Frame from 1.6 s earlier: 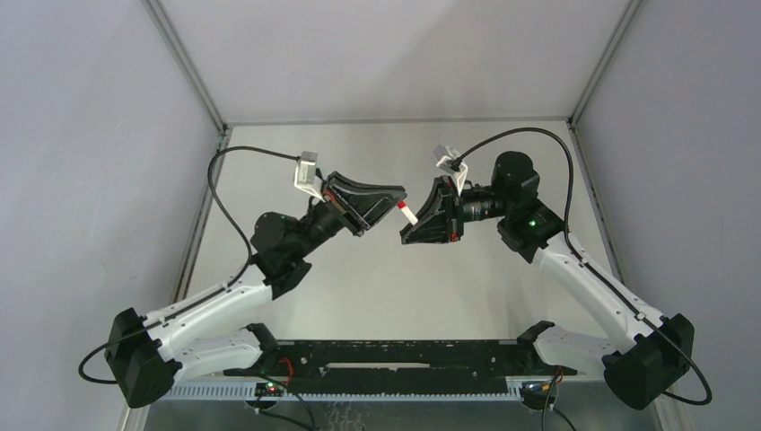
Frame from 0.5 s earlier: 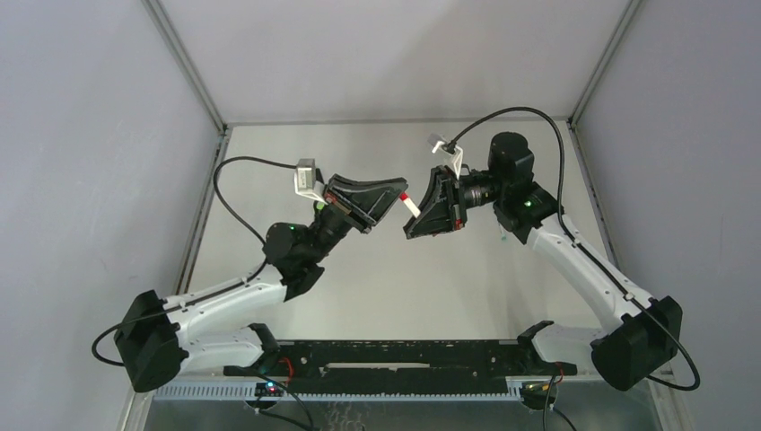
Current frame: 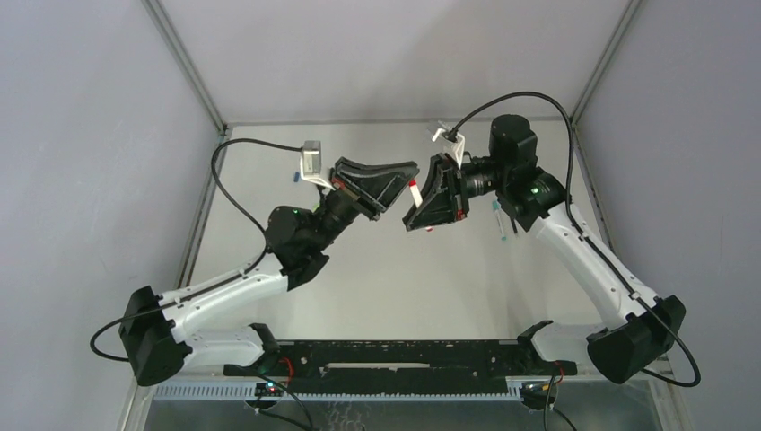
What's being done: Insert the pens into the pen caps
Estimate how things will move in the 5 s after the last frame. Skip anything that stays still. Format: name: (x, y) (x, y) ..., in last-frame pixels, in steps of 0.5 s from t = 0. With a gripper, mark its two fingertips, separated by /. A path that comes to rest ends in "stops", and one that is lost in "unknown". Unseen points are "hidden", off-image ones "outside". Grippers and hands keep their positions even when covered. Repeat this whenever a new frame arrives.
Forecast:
white marker with red cap: (420, 205) (414, 215) (410, 221) (415, 213) (427, 206) (474, 205) (477, 214) stops
robot's left gripper: (423, 175)/(423, 175) (421, 178)/(421, 178) (410, 198)/(410, 198) (395, 228)/(402, 237) (359, 227)/(379, 244) (335, 211)/(362, 216) (335, 206)/(362, 208) (330, 196)/(358, 198) (325, 214)/(350, 216) (332, 229)/(353, 228) (320, 221)/(345, 220)
robot's right gripper: (404, 225)/(402, 222) (397, 220)/(397, 218) (400, 238)/(400, 236) (401, 224)/(401, 220) (415, 218)/(415, 214) (470, 217)/(473, 215) (476, 224)/(479, 223) (477, 223)/(481, 222) (479, 223)/(483, 222) (479, 217)/(486, 215) (471, 188)/(481, 180)

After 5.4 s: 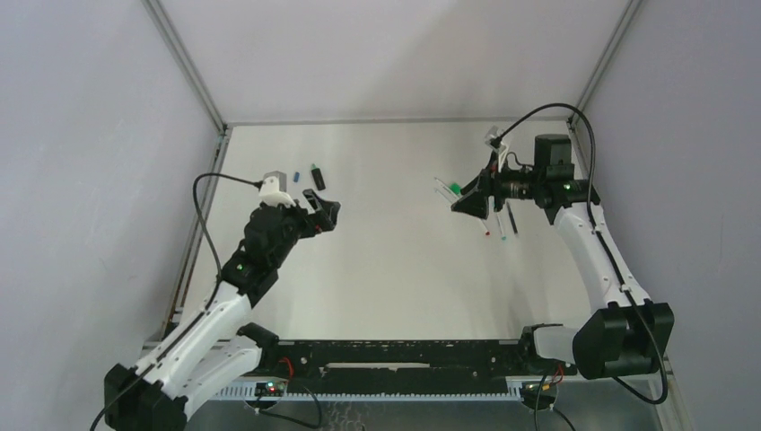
black highlighter with green tip: (317, 177) (317, 177) (317, 177) (317, 177) (317, 177) (321, 180) (358, 205) (383, 235) (395, 257) (398, 264) (398, 264)
robot's left gripper: (308, 209)/(337, 203) (310, 178)/(325, 171) (312, 178)/(328, 172) (312, 181)/(325, 177) (314, 182)/(323, 179) (319, 184)/(326, 181) (355, 205)/(363, 204) (380, 240)/(387, 241) (393, 264)/(401, 265) (391, 266)/(406, 268) (362, 264)/(382, 268)
robot's right gripper: (453, 205)/(462, 191) (452, 211)/(461, 198) (452, 211)/(461, 198) (452, 211)/(461, 198) (452, 211)/(461, 198) (452, 211)/(461, 198) (452, 213)/(460, 200) (449, 216)/(456, 204) (444, 213)/(454, 206) (452, 190)/(463, 185) (454, 183)/(465, 178)

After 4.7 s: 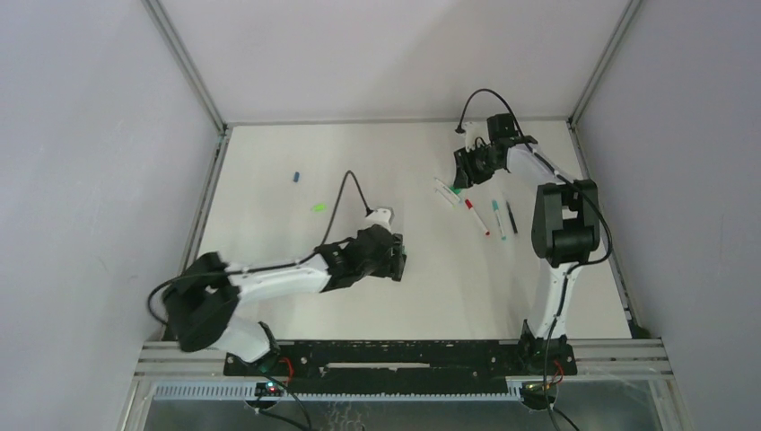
green highlighter cap: (455, 188) (455, 188) (455, 188) (455, 188) hidden hidden hidden hidden hidden (388, 237) (388, 237)
robot's left gripper: (383, 261)/(403, 264) (340, 275)/(360, 279) (337, 270)/(357, 273) (337, 268)/(357, 271) (337, 266)/(356, 269) (337, 267)/(357, 270) (337, 263)/(358, 267) (333, 257)/(355, 261) (334, 259)/(355, 262) (336, 262)/(357, 263) (340, 265)/(363, 264)
robot's right gripper: (454, 186)/(465, 181) (452, 186)/(462, 181) (452, 186)/(462, 181) (452, 190)/(462, 185) (451, 192)/(460, 187) (453, 190)/(458, 186) (457, 179)/(462, 176) (396, 233)/(401, 230) (385, 238)/(391, 235) (380, 238)/(393, 231) (411, 208)/(420, 197)

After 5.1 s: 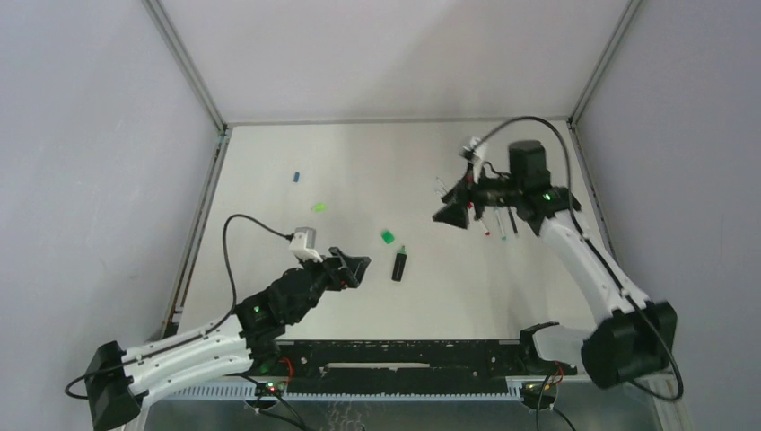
robot's left gripper: (344, 259)/(368, 258) (370, 248)/(398, 253) (377, 255)/(402, 260) (374, 248)/(405, 253) (366, 245)/(395, 249) (369, 249)/(395, 255) (384, 241)/(410, 246) (393, 255)/(410, 260) stops
robot's right gripper: (431, 217)/(440, 200) (450, 234)/(457, 214) (450, 232)/(458, 214) (451, 231)/(460, 212) (453, 235)/(462, 217) (455, 235)/(465, 218) (457, 234)/(467, 216) (459, 234)/(469, 215) (460, 234)/(469, 216) (459, 235)/(468, 217) (457, 238)/(464, 222)

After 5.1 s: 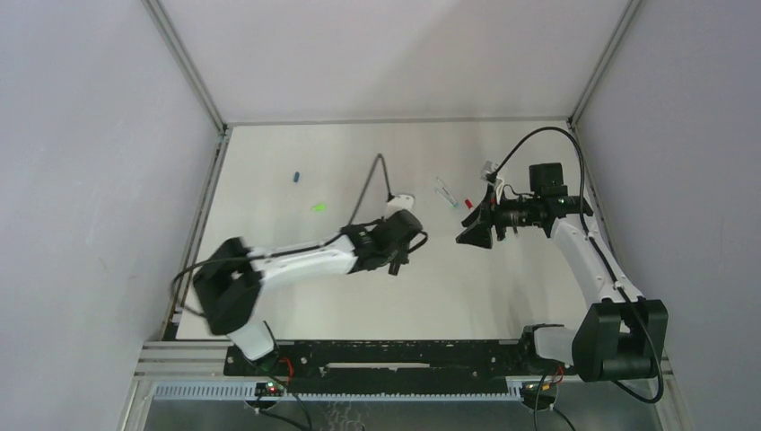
black highlighter with green tip: (396, 257) (403, 247) (410, 237) (413, 241) (416, 245) (418, 252) (418, 261) (419, 266) (419, 267) (419, 265) (421, 259)
robot's left gripper: (397, 249)/(406, 250) (398, 233)/(405, 231) (404, 230)/(411, 226) (406, 231)/(412, 227) (382, 234)/(399, 228) (364, 249)/(382, 264) (380, 257)/(395, 280) (404, 252)/(412, 270) (415, 261)/(417, 266) (420, 261)/(420, 263) (422, 255)/(423, 258)
robot's right gripper: (457, 238)/(462, 223) (429, 251)/(434, 234) (412, 242)/(423, 230) (410, 242)/(410, 241) (413, 249)/(413, 249) (419, 257)/(419, 257) (419, 265)/(419, 265) (417, 273)/(417, 273) (418, 274)/(417, 273) (417, 275)/(417, 275) (419, 280)/(414, 270)

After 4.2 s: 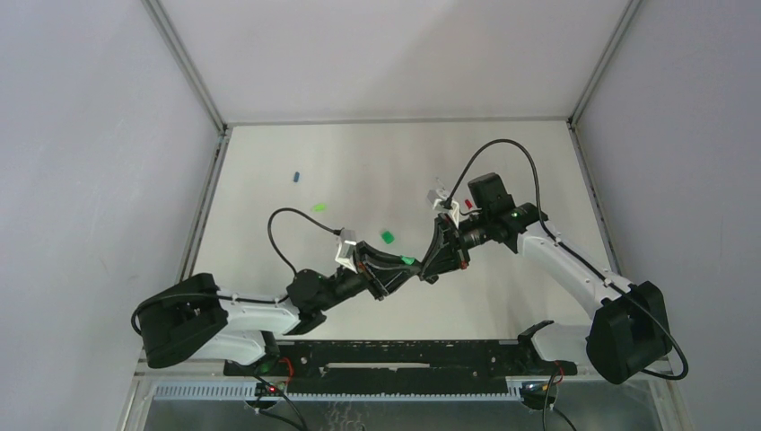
black highlighter with green tip: (419, 268) (420, 262) (422, 256) (423, 250) (428, 242) (438, 229) stops
robot's left gripper: (415, 261)/(417, 267) (420, 261)/(421, 263) (420, 252)/(422, 255) (418, 248)/(420, 251) (371, 239)/(383, 243) (376, 227)/(388, 221) (382, 233)/(397, 227) (380, 237)/(395, 231) (381, 237)/(393, 232) (386, 237)/(390, 235) (375, 240)/(380, 238)
robot's right gripper: (418, 274)/(417, 274) (418, 277)/(416, 272) (417, 277)/(414, 270) (415, 274)/(413, 270) (428, 248)/(429, 244) (434, 240)/(435, 237) stops

